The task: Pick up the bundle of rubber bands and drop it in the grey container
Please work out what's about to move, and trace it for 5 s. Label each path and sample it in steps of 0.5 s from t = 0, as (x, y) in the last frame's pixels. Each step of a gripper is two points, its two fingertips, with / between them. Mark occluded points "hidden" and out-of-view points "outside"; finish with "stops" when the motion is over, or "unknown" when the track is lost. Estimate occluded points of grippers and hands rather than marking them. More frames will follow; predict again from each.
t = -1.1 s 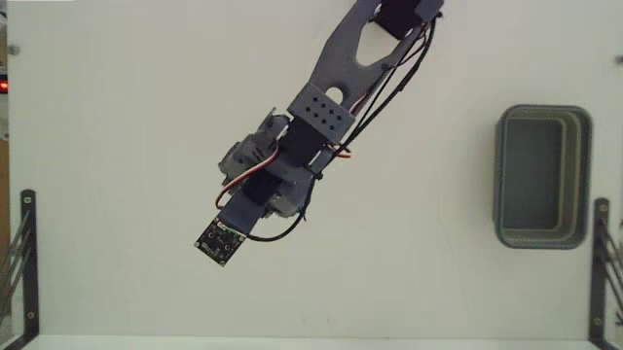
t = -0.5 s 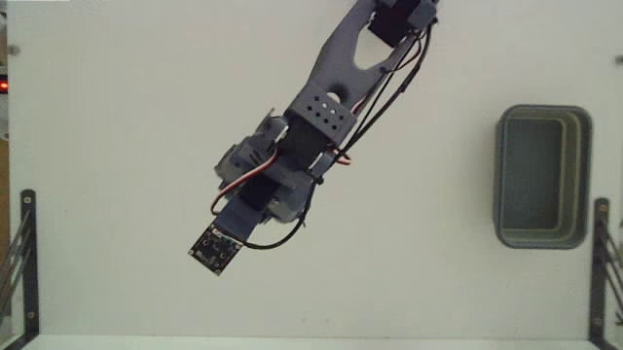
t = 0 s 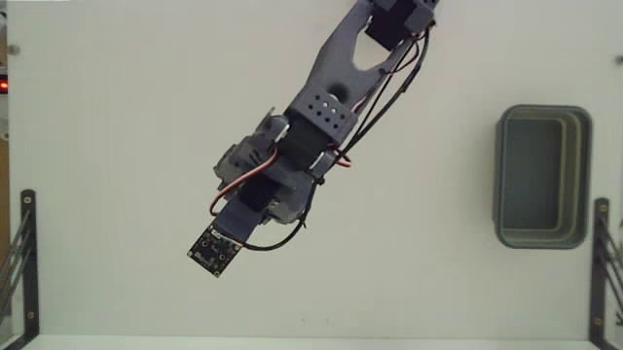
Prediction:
bundle of colorful rubber bands: hidden hidden hidden (368, 240) (446, 235) (509, 218) (540, 204) (555, 196) (558, 194) (550, 185) (544, 178)
gripper: (242, 217)/(257, 199) (245, 219)/(259, 201) (295, 247)/(305, 226) (379, 264)/(382, 241) (467, 257)/(462, 234) (539, 227)/(527, 206) (578, 206)/(562, 186) (584, 202)/(568, 183) (584, 202)/(568, 183) (584, 202)/(564, 179) (588, 199)/(525, 124)

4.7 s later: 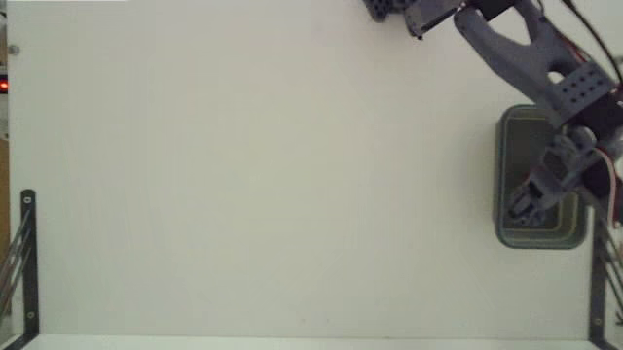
gripper: (587, 199)/(528, 130) (588, 199)/(525, 124) (588, 199)/(525, 124) (588, 199)/(525, 124) (584, 196)/(522, 122) (556, 197)/(502, 118) (515, 191)/(474, 108) (471, 177)/(447, 93) (438, 161)/(428, 78) (423, 150)/(420, 69) (424, 150)/(421, 69)

